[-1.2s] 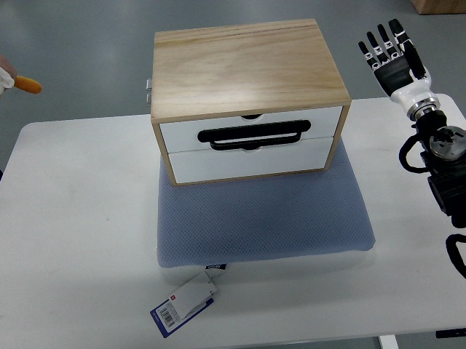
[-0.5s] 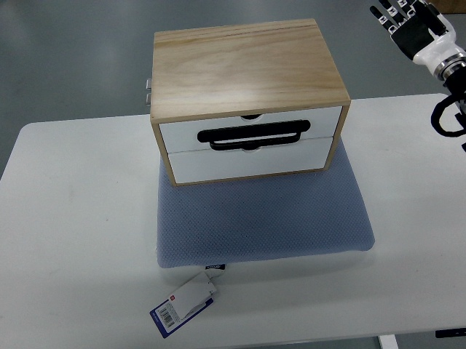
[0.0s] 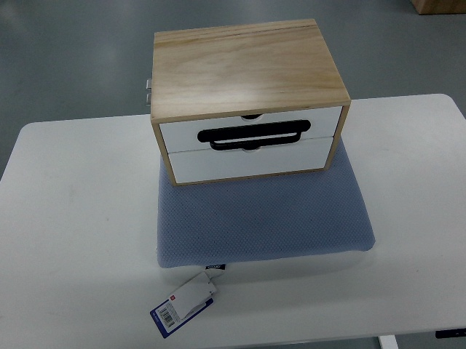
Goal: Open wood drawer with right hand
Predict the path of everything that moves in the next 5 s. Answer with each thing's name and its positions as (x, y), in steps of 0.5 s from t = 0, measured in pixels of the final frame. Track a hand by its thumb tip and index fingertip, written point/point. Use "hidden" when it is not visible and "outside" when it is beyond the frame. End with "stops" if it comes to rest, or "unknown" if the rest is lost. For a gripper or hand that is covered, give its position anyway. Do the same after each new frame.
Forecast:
white-front wooden drawer with black handle: (251, 129) (251, 129) (251, 129) (251, 129) (251, 129) (252, 133) (253, 136) (254, 143) (257, 151) (259, 155) (260, 156)
black and white robot hand: outside (256, 111)/(204, 66) (255, 129)/(212, 87) (253, 152)/(222, 112) (251, 174)/(232, 138) (263, 182)/(240, 145) (273, 190)/(247, 153) (278, 199)/(248, 165) (286, 215)/(250, 183) (296, 225)/(256, 194) (278, 185)/(232, 149)

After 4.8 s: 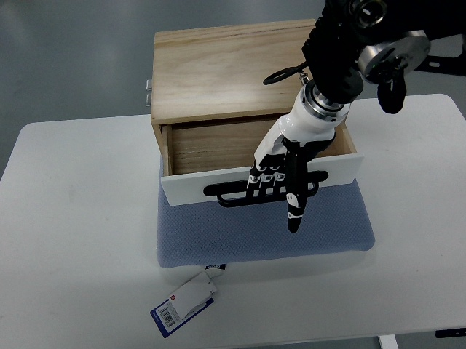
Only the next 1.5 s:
black and white robot hand: (293, 230)/(249, 197) (256, 120)/(208, 79) outside (430, 0)/(409, 0)

